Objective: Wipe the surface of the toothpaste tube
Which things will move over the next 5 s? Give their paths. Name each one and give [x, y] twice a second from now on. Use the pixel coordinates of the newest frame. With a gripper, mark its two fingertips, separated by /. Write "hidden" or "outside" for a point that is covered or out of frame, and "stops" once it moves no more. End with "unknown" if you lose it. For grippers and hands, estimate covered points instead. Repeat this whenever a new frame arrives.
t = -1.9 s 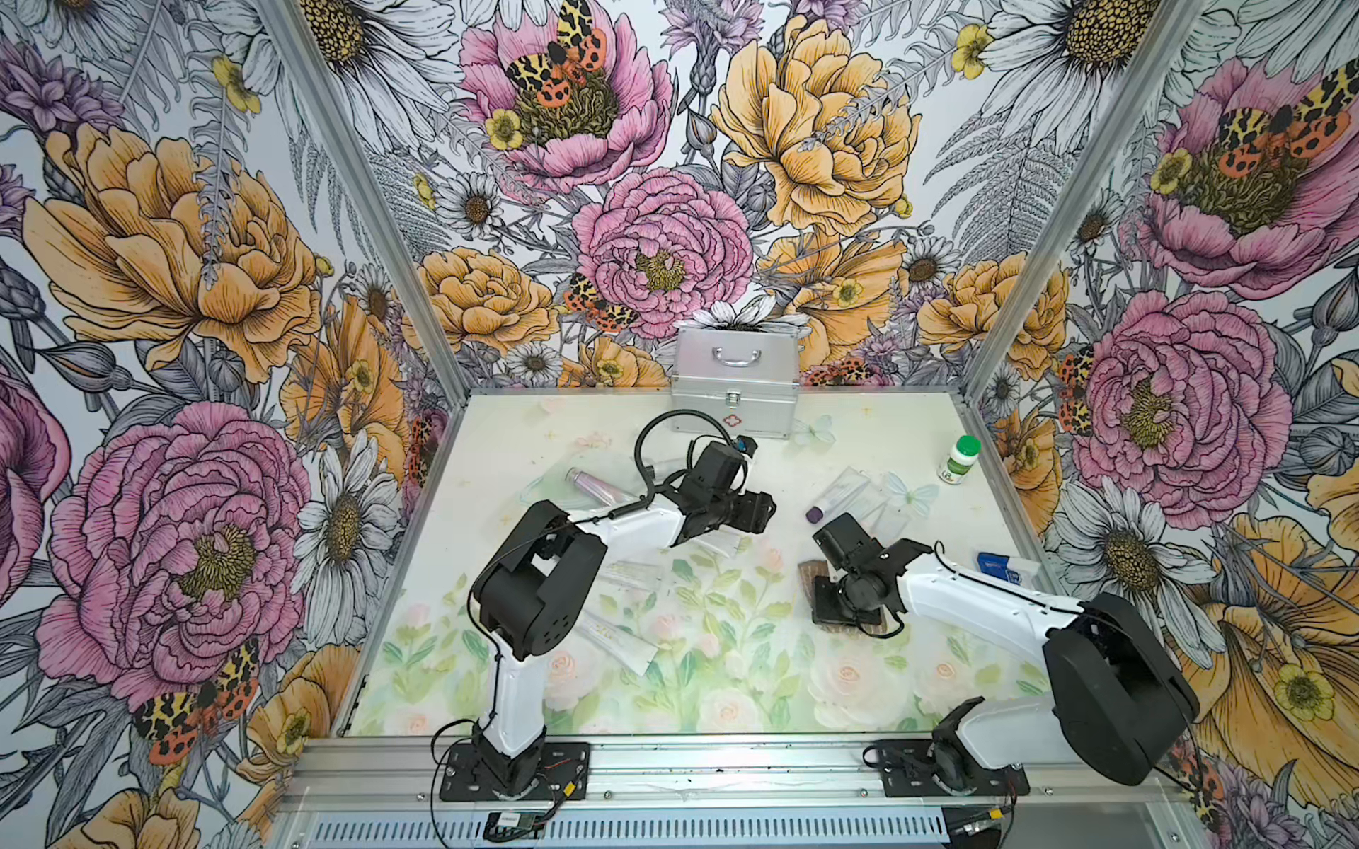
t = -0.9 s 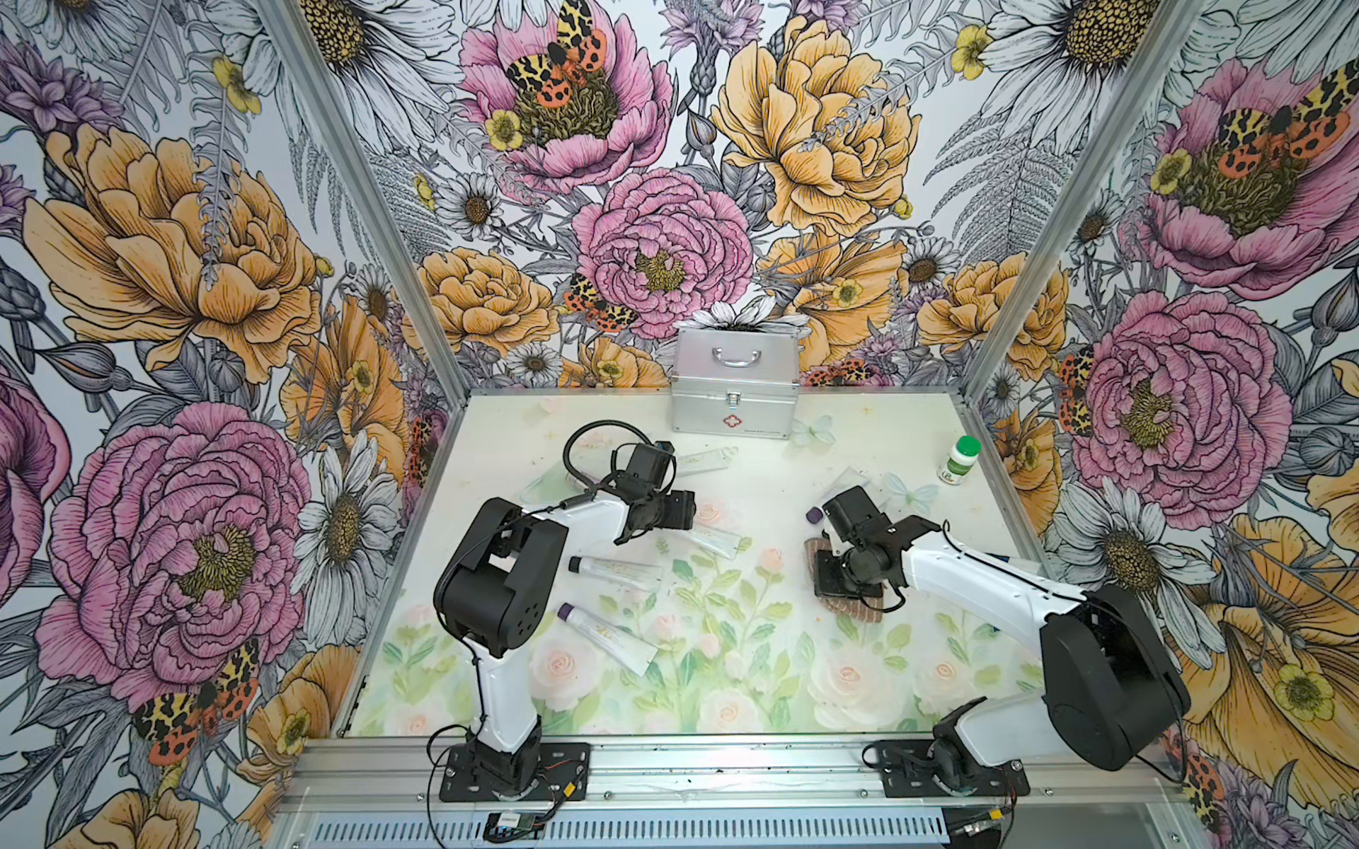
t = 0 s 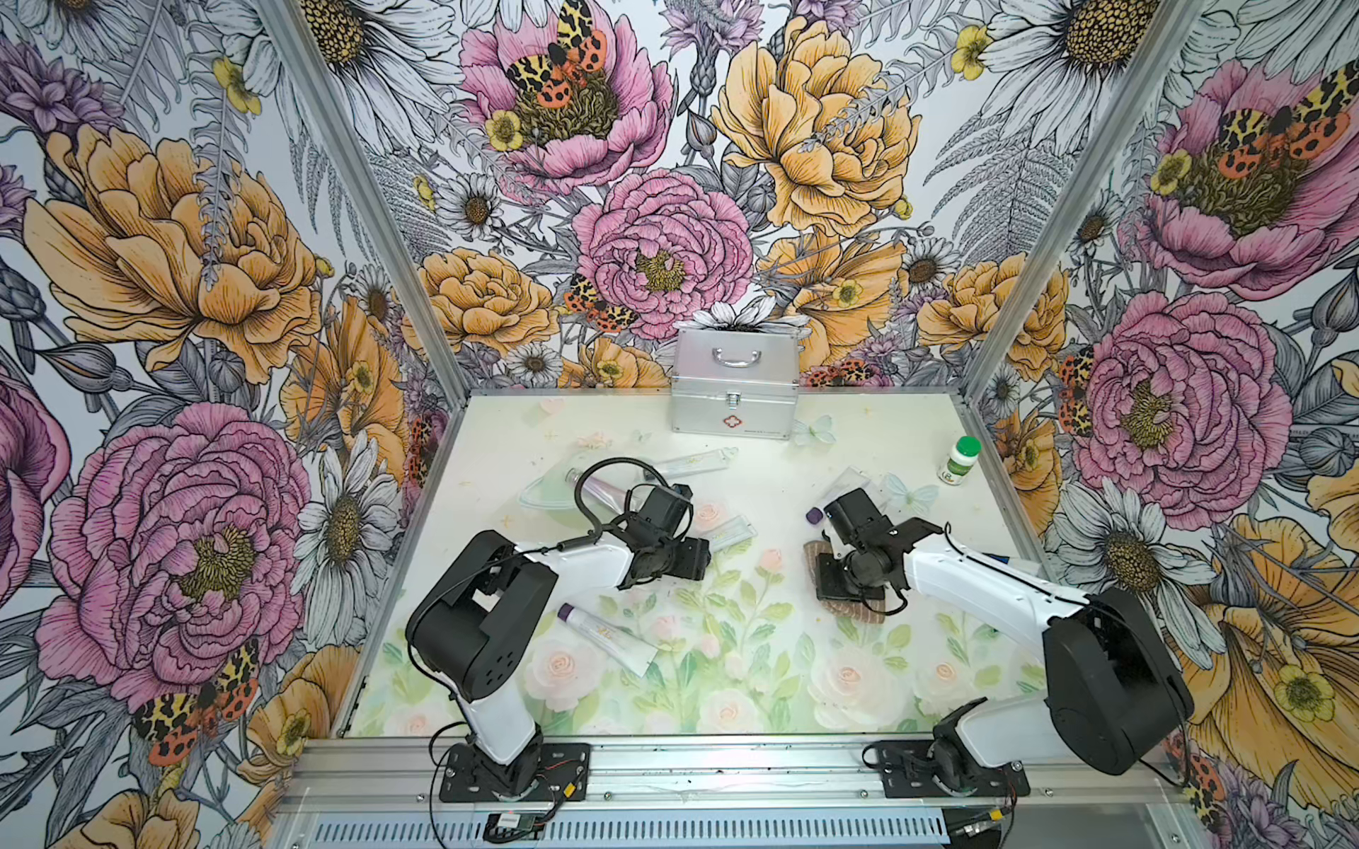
brown striped cloth: [845, 582] [845, 582] [845, 582] [833, 580] [817, 583] [812, 577] [806, 573] stops
white tube with black cap: [713, 543] [712, 542] [752, 577] [771, 599] stops
left gripper: [701, 550]/[696, 571] [699, 559]/[705, 578] [727, 594]/[738, 608] [745, 616]/[755, 629] stops
right gripper: [822, 567]/[822, 586] [822, 567]/[822, 586] [822, 567]/[822, 586] [815, 562]/[815, 581] [800, 563]/[800, 582] [795, 558]/[794, 577] stops

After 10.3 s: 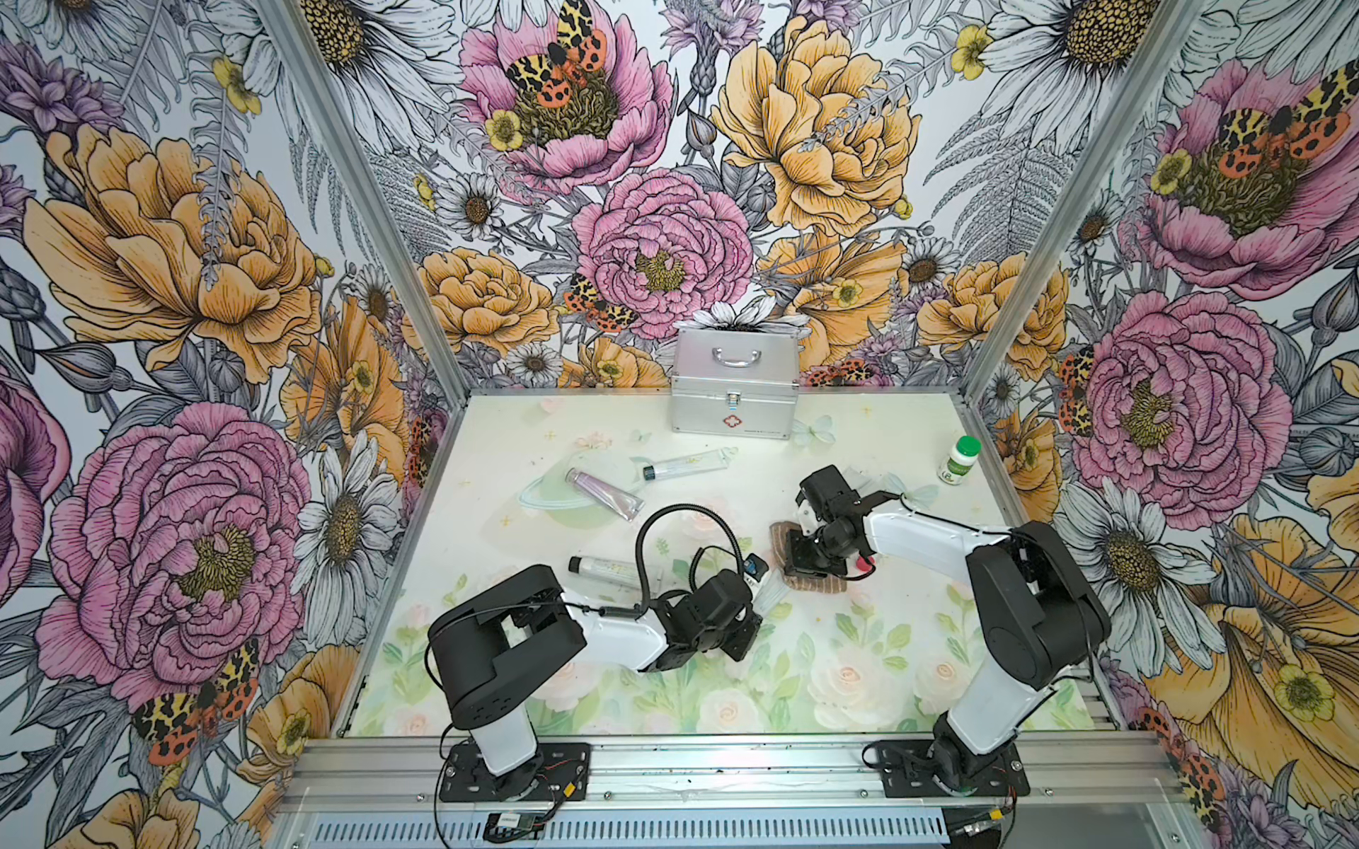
brown striped cloth: [807, 558] [792, 565] [805, 552] [788, 569] [803, 550] [790, 573] [803, 556] [799, 562] [792, 573] [819, 574] [818, 609]
white tube with black cap: [767, 603] [767, 605] [769, 609] [769, 609] [769, 609] [767, 609] [762, 607] [762, 607] [758, 604] [747, 596] [735, 575]
left gripper: [741, 620]/[752, 633] [741, 622]/[752, 635] [743, 628]/[754, 641] [743, 628]/[754, 641] [743, 628]/[754, 641] [741, 626]/[752, 639] [737, 626]/[747, 639] [736, 626]/[747, 638] [732, 624]/[743, 636] [720, 618]/[731, 630] [711, 596]/[723, 607]
right gripper: [794, 543]/[792, 562] [781, 552]/[779, 571] [794, 539]/[792, 558] [777, 556]/[777, 575] [792, 537]/[790, 556] [777, 560]/[777, 579] [790, 543]/[788, 562] [785, 554]/[785, 573] [780, 567]/[782, 586] [809, 565]/[809, 585] [807, 602]/[807, 621]

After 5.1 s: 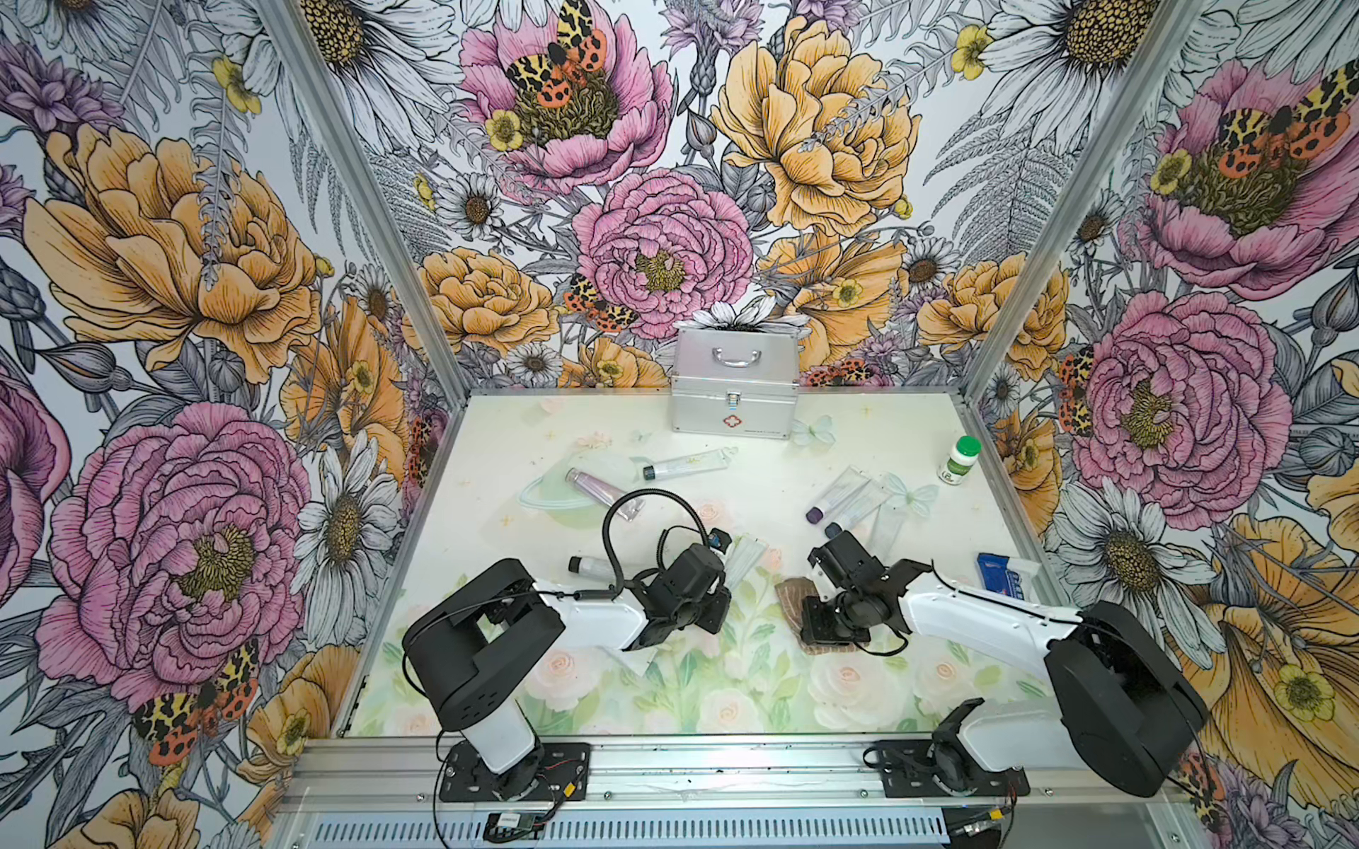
white tube with black cap: [733, 571] [756, 529] [788, 506] [807, 490] stops
white tube with dark purple cap: [607, 637] [607, 637] [607, 637] [607, 637] [607, 637] [607, 637] [607, 637] [609, 636] [616, 633] hidden [679, 584]
left gripper: [709, 592]/[722, 603] [735, 543]/[745, 554] [770, 518]/[780, 531] [779, 507]/[787, 526] [717, 551]/[722, 578] [658, 595]/[660, 628] [620, 623]/[620, 650] [606, 624]/[603, 646] [653, 611]/[656, 634] [717, 592]/[723, 614] [694, 579]/[699, 607]

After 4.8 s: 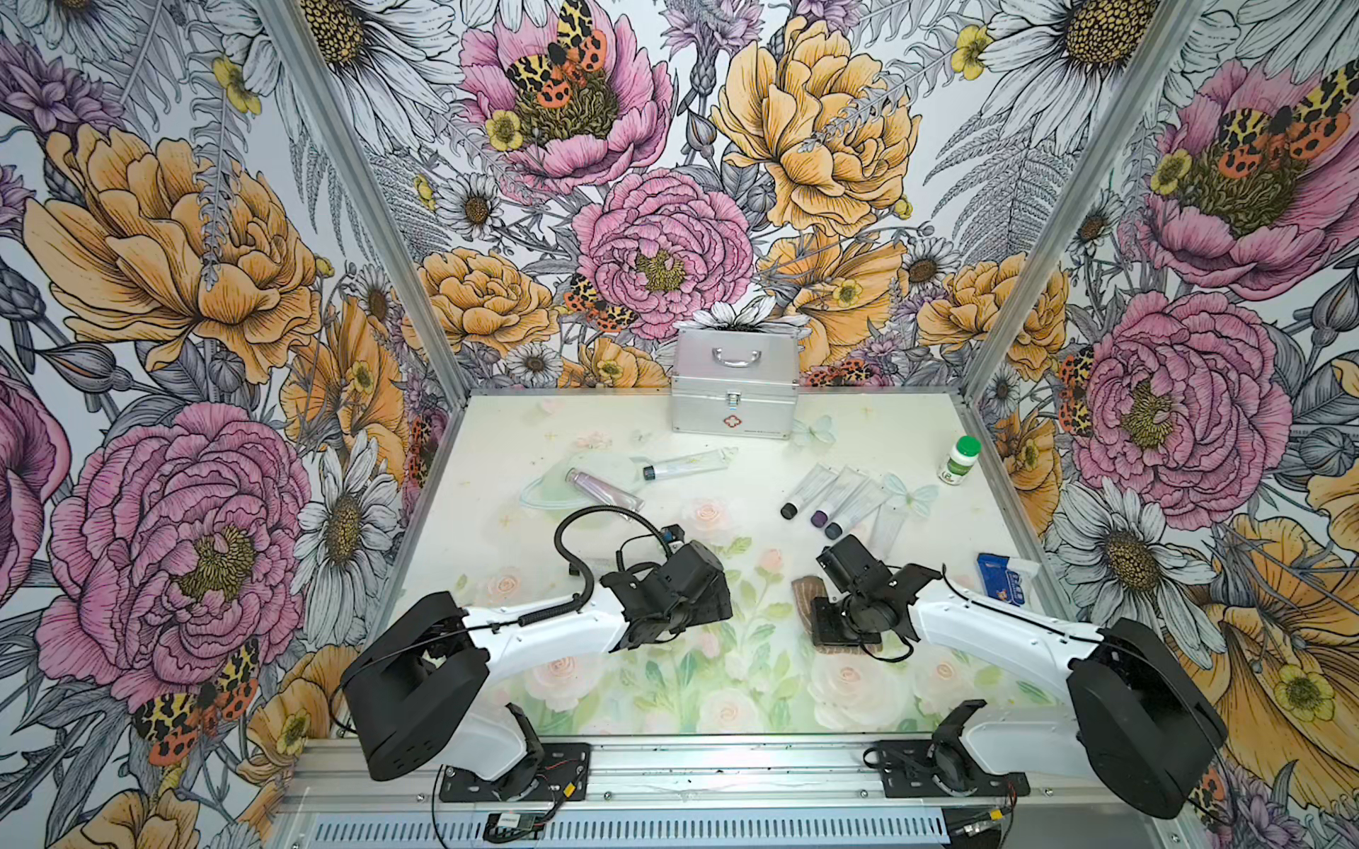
brown striped cloth: [832, 616] [832, 616] [832, 616] [833, 614] [834, 608] [836, 602] [837, 599] [831, 593] [803, 573] [778, 583] [775, 580]
white tube with dark purple cap: [679, 584] [679, 584] [679, 584] [687, 585] [716, 584] [745, 582] [759, 582] [756, 589] [747, 607] stops
left gripper: [713, 590]/[720, 616] [669, 571]/[671, 601] [669, 586]/[669, 616] [685, 597]/[686, 623] [704, 598]/[709, 619] [724, 600]/[733, 615] [731, 602]/[742, 615] [727, 612]/[737, 625] [718, 635]/[728, 647] stops
right gripper: [818, 611]/[818, 630] [818, 611]/[818, 630] [818, 611]/[818, 630] [818, 609]/[818, 628] [819, 602]/[819, 621] [821, 594]/[821, 613] [822, 590]/[822, 609] [814, 581]/[814, 600] [791, 556]/[789, 575] [768, 565]/[766, 584] [764, 564]/[762, 583]

